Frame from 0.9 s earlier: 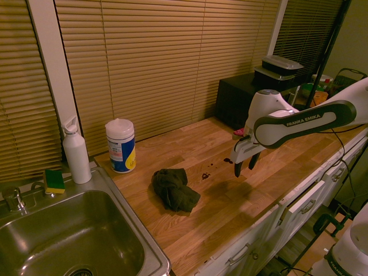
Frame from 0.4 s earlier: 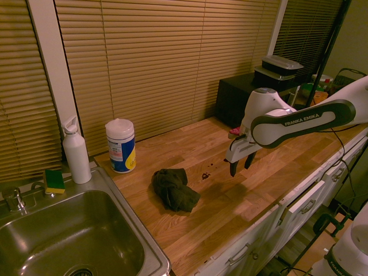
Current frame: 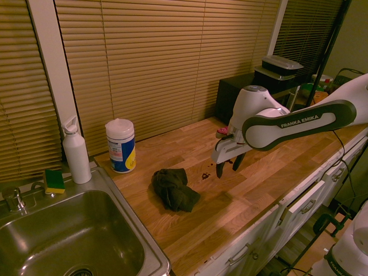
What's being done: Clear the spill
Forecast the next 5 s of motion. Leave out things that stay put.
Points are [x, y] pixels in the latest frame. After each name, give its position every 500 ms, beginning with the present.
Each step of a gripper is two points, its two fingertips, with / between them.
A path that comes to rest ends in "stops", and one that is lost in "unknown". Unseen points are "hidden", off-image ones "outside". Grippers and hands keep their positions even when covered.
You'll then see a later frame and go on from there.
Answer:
dark green cloth: [175, 190] [175, 190] [175, 190] [175, 190] [175, 190] [175, 190] [176, 189] [180, 186] [189, 178] [205, 169] [219, 162]
gripper: [234, 168]/[219, 175] [215, 169]/[198, 176] [195, 174]/[178, 181] [185, 177]/[168, 185] [180, 180]/[163, 187] [180, 180]/[163, 187] [178, 181]/[168, 185] [183, 176]/[176, 179] [195, 166]/[189, 169] [213, 159]/[206, 161] [225, 154]/[219, 155]

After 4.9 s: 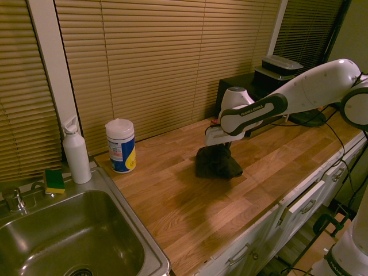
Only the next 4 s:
dark green cloth: [217, 163] [229, 157] [237, 154] [227, 162] [211, 173] [191, 183] [178, 188] [173, 189] [173, 188]
gripper: [224, 154]/[217, 156] [237, 150]/[230, 151] [244, 148]/[238, 149] [234, 153]/[228, 154] [214, 165]/[207, 168] [194, 174]/[187, 177] [175, 180]/[168, 183] [174, 179]/[166, 183] [174, 177]/[163, 183]

